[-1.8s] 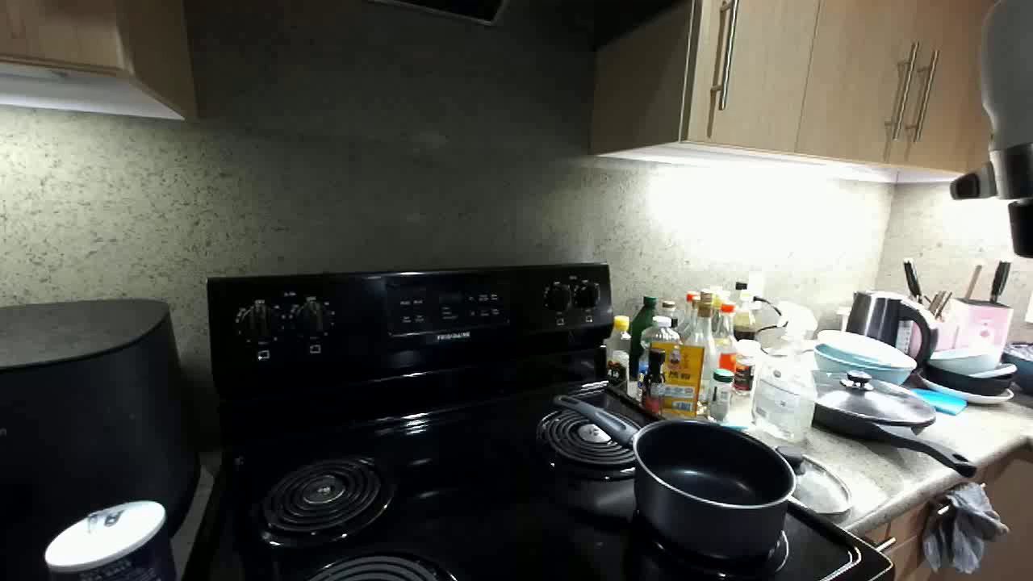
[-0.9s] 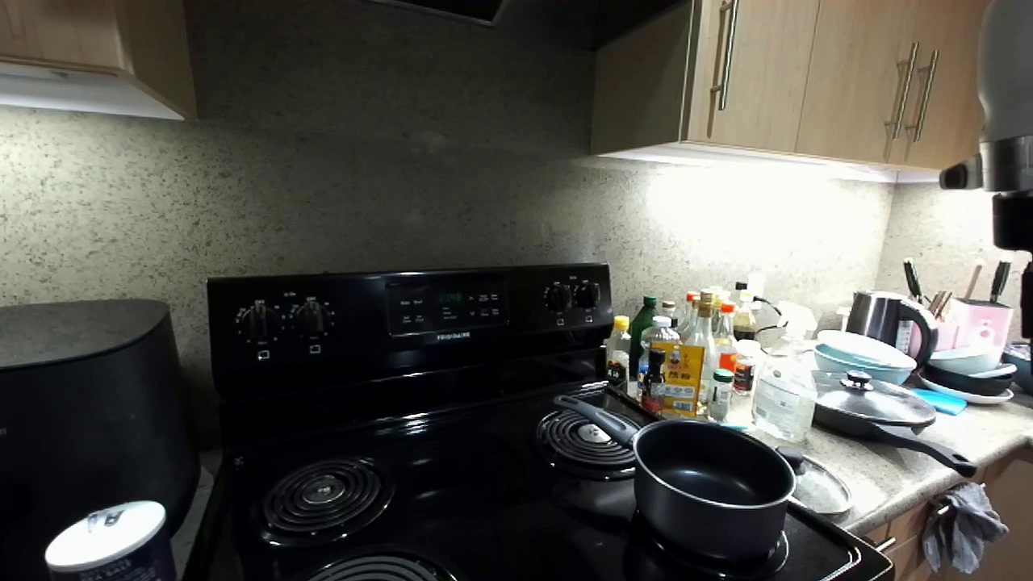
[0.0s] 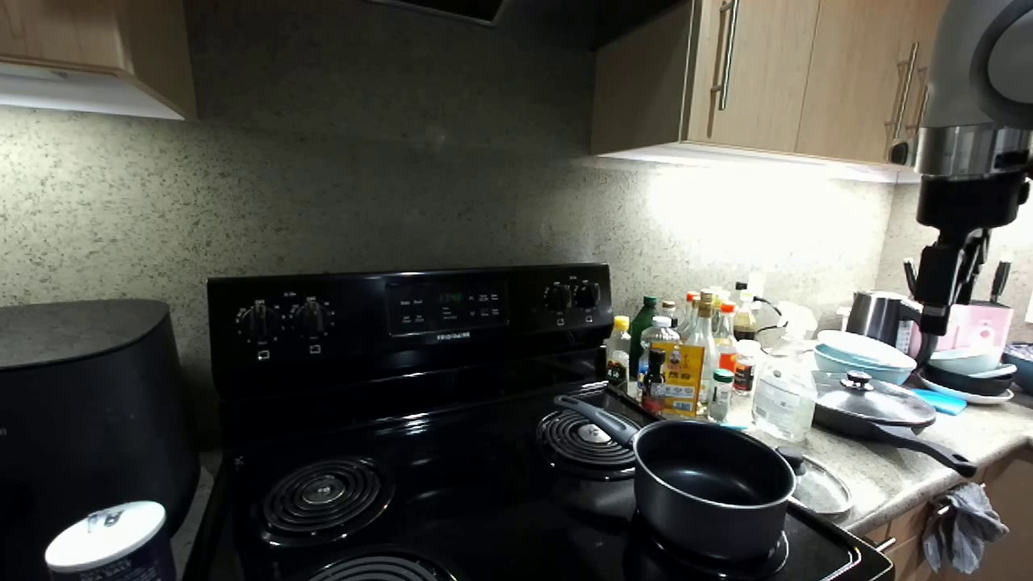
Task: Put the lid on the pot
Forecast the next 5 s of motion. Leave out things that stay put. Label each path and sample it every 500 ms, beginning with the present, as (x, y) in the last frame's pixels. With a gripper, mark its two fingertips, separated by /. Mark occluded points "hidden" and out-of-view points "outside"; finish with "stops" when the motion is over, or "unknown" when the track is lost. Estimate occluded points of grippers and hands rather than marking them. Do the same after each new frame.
gripper: (958, 304)/(934, 332) (932, 328)/(906, 355) (904, 342)/(878, 368) (900, 344)/(873, 369) (894, 380)/(869, 406) (892, 386)/(863, 409) (895, 389)/(865, 412) (872, 413)/(845, 436) (851, 433)/(826, 457) (826, 428)/(802, 452) (802, 429)/(772, 447)

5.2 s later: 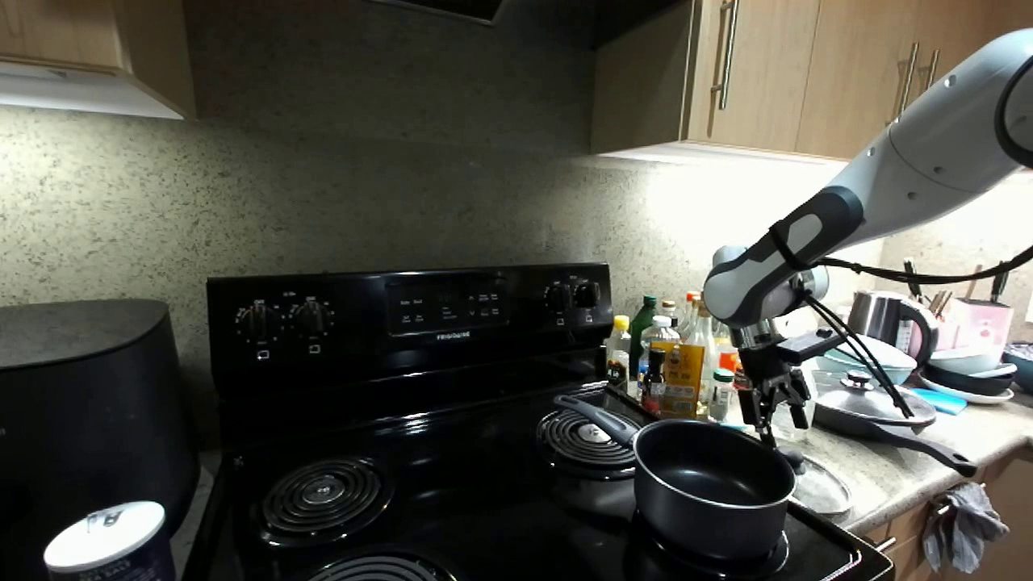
glass lid with black knob: (793, 481) (793, 481) (792, 481) (791, 481) (787, 480) (784, 477) (791, 464) (795, 449) (793, 437) (791, 425) (793, 426)
gripper: (802, 429)/(771, 447) (805, 449)/(775, 468) (805, 455)/(776, 474) (803, 461)/(781, 475) (798, 457)/(783, 467) (795, 455)/(780, 465) (803, 443)/(788, 454) (813, 437)/(799, 448) (810, 434)/(796, 445) (807, 415)/(791, 425) (811, 408)/(794, 419)

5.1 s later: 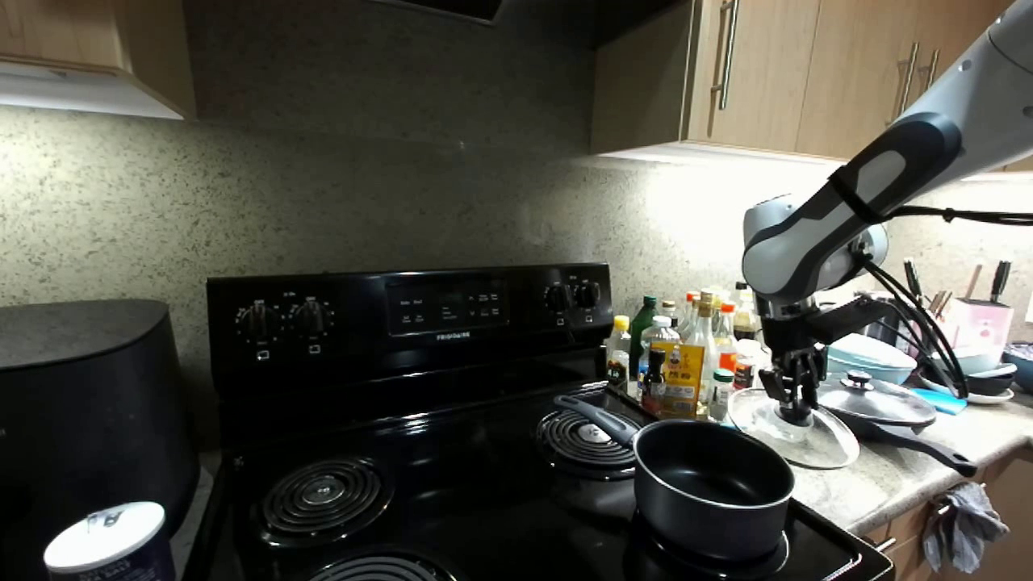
glass lid with black knob: (794, 428) (795, 403) (792, 385) (778, 388) (764, 391) (753, 395) (742, 400) (731, 406) (721, 412) (710, 418) (707, 421)
gripper: (811, 410)/(794, 420) (806, 382)/(789, 392) (817, 366)/(799, 376) (808, 369)/(791, 380) (787, 366)/(774, 380) (765, 372)/(753, 389) (763, 376)/(752, 394) (730, 379)/(724, 403) (721, 383)/(716, 408) (715, 388)/(714, 413) (714, 390)/(714, 415)

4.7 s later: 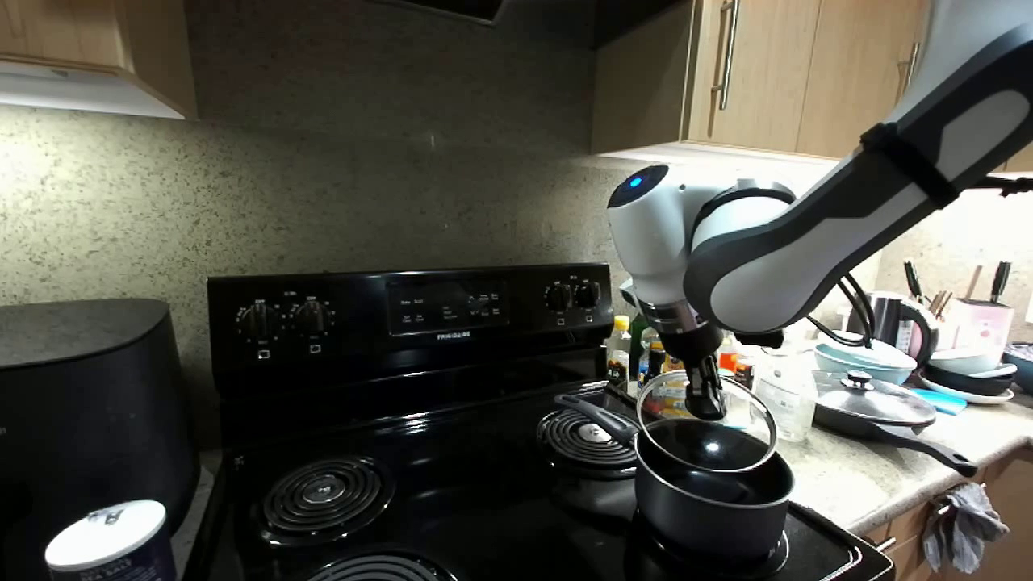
glass lid with black knob: (707, 420) (707, 421) (703, 433) (702, 440) (708, 443) (705, 442) (697, 437) stops
gripper: (714, 390)/(714, 414) (714, 390)/(714, 415) (700, 400)/(709, 424) (703, 405)/(713, 428) (711, 408)/(724, 431) (705, 407)/(719, 428) (693, 401)/(706, 421) stops

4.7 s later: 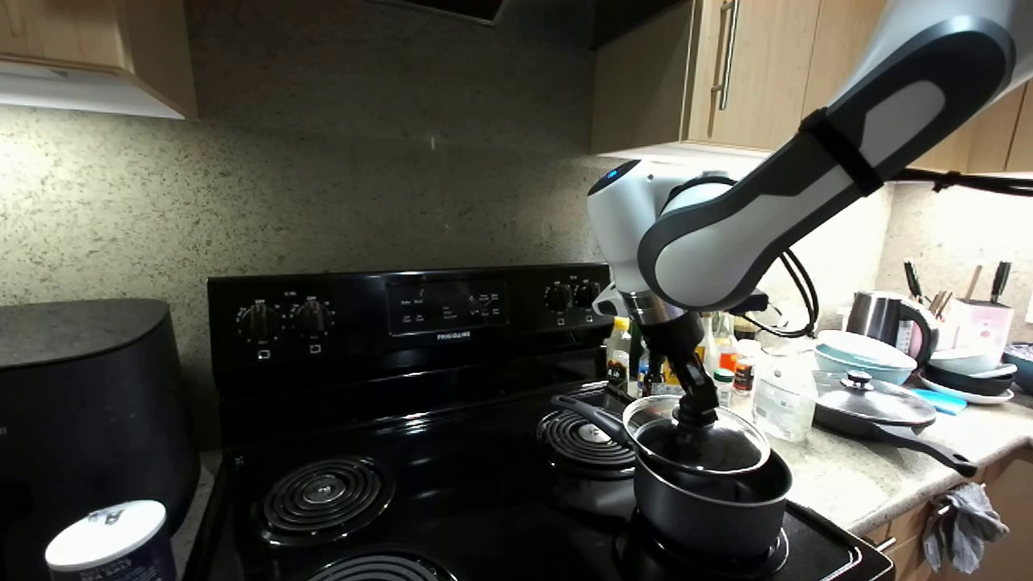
glass lid with black knob: (696, 434) (698, 436) (700, 439) (704, 440) (709, 446) stops
gripper: (697, 400)/(708, 420) (696, 400)/(708, 420) (699, 403)/(714, 424) (701, 405)/(716, 426) (705, 409)/(722, 430) (710, 415)/(727, 436) stops

